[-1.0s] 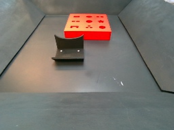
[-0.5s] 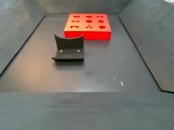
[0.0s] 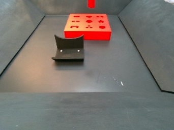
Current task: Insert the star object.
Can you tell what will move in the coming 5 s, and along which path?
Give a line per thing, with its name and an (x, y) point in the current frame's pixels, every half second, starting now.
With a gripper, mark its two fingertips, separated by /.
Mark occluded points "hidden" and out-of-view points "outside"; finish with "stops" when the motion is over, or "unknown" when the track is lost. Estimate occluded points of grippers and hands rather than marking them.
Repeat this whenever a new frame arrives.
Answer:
red star-shaped peg: (91, 3) (98, 6) (100, 7) (101, 9) (101, 11) (102, 12) (102, 12) (101, 14) (101, 17) (101, 19) (101, 20)
robot gripper: outside outside outside (99, 1)/(105, 3) (99, 4)/(105, 6) (100, 6)/(106, 8) (100, 7)/(106, 9) (99, 9)/(105, 11) (99, 12)/(105, 14) (99, 15)/(105, 16) (99, 15)/(105, 17)

